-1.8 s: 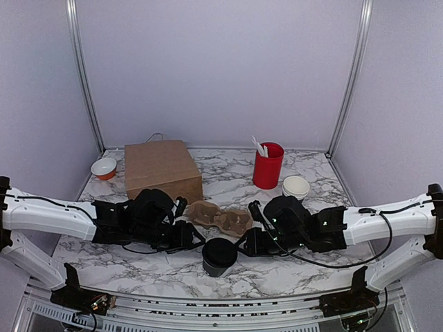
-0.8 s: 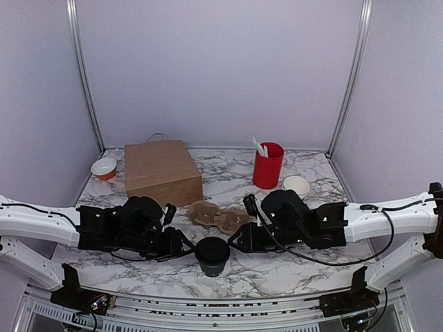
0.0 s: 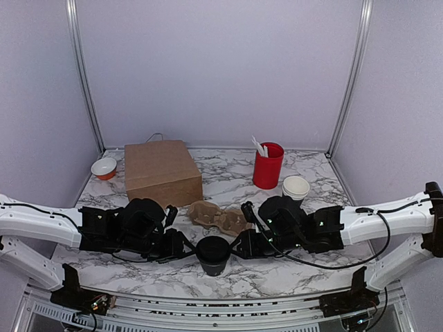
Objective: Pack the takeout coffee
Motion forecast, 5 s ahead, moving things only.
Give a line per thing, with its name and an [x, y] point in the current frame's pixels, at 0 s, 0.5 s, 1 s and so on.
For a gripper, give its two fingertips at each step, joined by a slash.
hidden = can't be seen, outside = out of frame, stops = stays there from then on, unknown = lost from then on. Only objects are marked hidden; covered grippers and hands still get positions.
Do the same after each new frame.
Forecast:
robot's left gripper: [185, 254]/[196, 251] [188, 251]/[198, 248] [189, 254]/[200, 251] [192, 254]/[200, 252] [195, 255]/[200, 254] [196, 249]/[202, 248] [197, 241]/[203, 241] [196, 240]/[204, 240] [194, 235]/[203, 236] [190, 231]/[199, 231] [164, 224]/[173, 222]
robot's right gripper: [229, 249]/[237, 249] [229, 251]/[237, 251] [229, 251]/[237, 251] [229, 252]/[237, 252] [229, 252]/[237, 253] [229, 253]/[237, 253] [230, 250]/[238, 251] [233, 247]/[242, 248] [235, 240]/[245, 241] [232, 213]/[244, 209] [215, 239]/[231, 218]

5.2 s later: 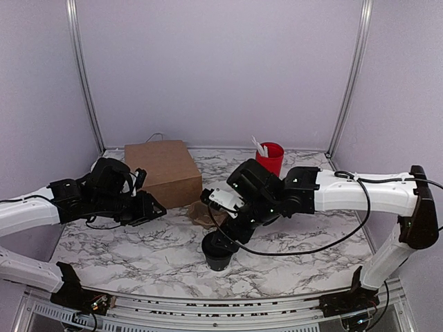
black lidded coffee cup: [219, 250] [218, 251] [217, 251] [215, 248] [204, 243] [198, 243] stops
robot's left gripper: [158, 216]/[166, 213] [158, 213]/[166, 209] [157, 212]/[165, 208] [158, 211]/[166, 208] [161, 213]/[169, 210] [158, 224]/[166, 222] [162, 234]/[170, 231] [170, 236]/[178, 233] [175, 238]/[181, 235] stops
robot's right gripper: [213, 245]/[229, 222] [215, 253]/[226, 227] [212, 253]/[221, 231] [208, 245]/[221, 227] [193, 233]/[217, 224] [184, 231]/[211, 225] [216, 226]/[234, 225] [215, 233]/[225, 235] [215, 236]/[221, 237] [213, 238]/[220, 240] [211, 238]/[217, 239]

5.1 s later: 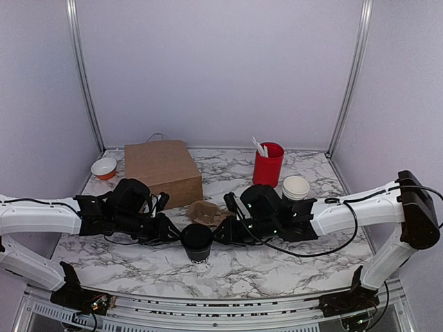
robot's left gripper: [178, 239]/[183, 238] [180, 240]/[183, 239] [180, 239]/[183, 238] [178, 238]/[182, 237] [180, 233]/[183, 233] [175, 229]/[179, 229] [158, 212]/[165, 210] [150, 207]/[158, 205] stops
robot's right gripper: [211, 238]/[216, 239] [211, 237]/[215, 238] [211, 237]/[215, 238] [210, 233]/[214, 234] [211, 230]/[217, 230] [204, 225]/[219, 220] [183, 237]/[199, 215] [186, 244]/[198, 221] [186, 241]/[198, 219] [185, 238]/[200, 216] [190, 236]/[204, 215]

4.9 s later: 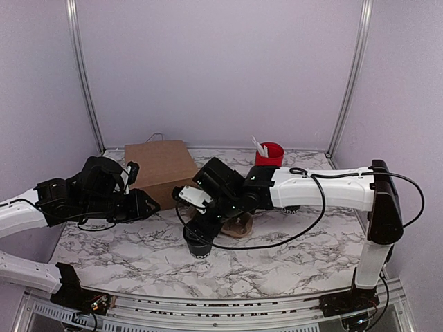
robot's left gripper: [151, 210]/[159, 207] [151, 210]/[159, 208] [151, 212]/[159, 210] [153, 216]/[161, 214] [156, 223]/[164, 221] [162, 231]/[169, 229] [167, 231]/[175, 229] [170, 232]/[177, 230] [172, 232]/[179, 229] [175, 232]/[180, 231] [177, 232]/[180, 231]
robot's right gripper: [189, 237]/[204, 215] [190, 236]/[203, 216] [194, 232]/[211, 218] [180, 233]/[207, 224] [180, 231]/[208, 222] [204, 213]/[224, 209] [210, 220]/[220, 220] [210, 223]/[216, 223] [208, 226]/[214, 226] [208, 227]/[213, 227] [209, 229]/[212, 230]

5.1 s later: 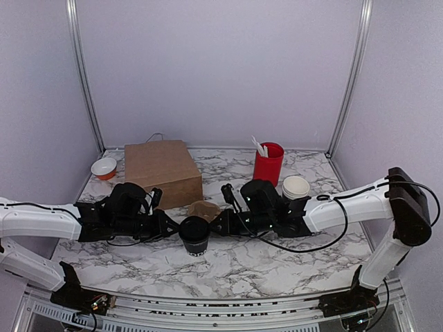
black lidded coffee cup: [195, 236] [194, 237] [194, 237] [194, 237] [194, 236] [193, 236] [191, 236] [184, 239] stops
robot's left gripper: [177, 232]/[180, 230] [177, 224]/[181, 223] [172, 223]/[175, 222] [163, 217]/[168, 216] [154, 212]/[159, 210] [154, 213]/[159, 211] [156, 217]/[161, 215] [155, 225]/[160, 223] [156, 238]/[161, 236] [161, 238]/[166, 236] [164, 240]/[169, 237]
robot's right gripper: [209, 229]/[212, 229] [209, 230]/[214, 231] [205, 227]/[219, 224] [187, 226]/[204, 206] [187, 242]/[198, 219] [187, 237]/[199, 219] [173, 233]/[195, 223] [170, 234]/[197, 224] [169, 229]/[196, 220] [204, 221]/[217, 220] [197, 223]/[207, 223]

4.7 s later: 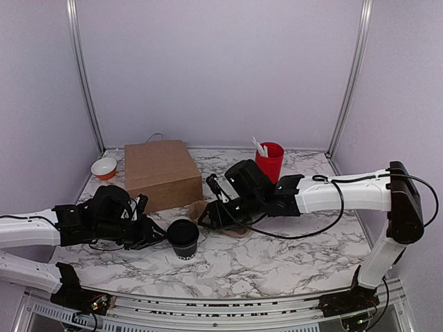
robot's left gripper: [163, 239]/[168, 237] [165, 240]/[170, 238] [167, 239]/[170, 238] [169, 240]/[171, 239] [169, 236]/[171, 235] [168, 232]/[171, 230] [167, 231]/[171, 230] [162, 235]/[167, 234] [167, 245]/[172, 244] [167, 246]/[172, 245] [164, 242]/[169, 241]
robot's right gripper: [199, 222]/[210, 221] [198, 227]/[208, 227] [198, 229]/[205, 228] [198, 231]/[203, 230] [198, 230]/[203, 230] [199, 231]/[205, 231] [198, 229]/[205, 229] [190, 216]/[202, 213] [185, 216]/[195, 212] [183, 220]/[192, 216] [183, 223]/[192, 220]

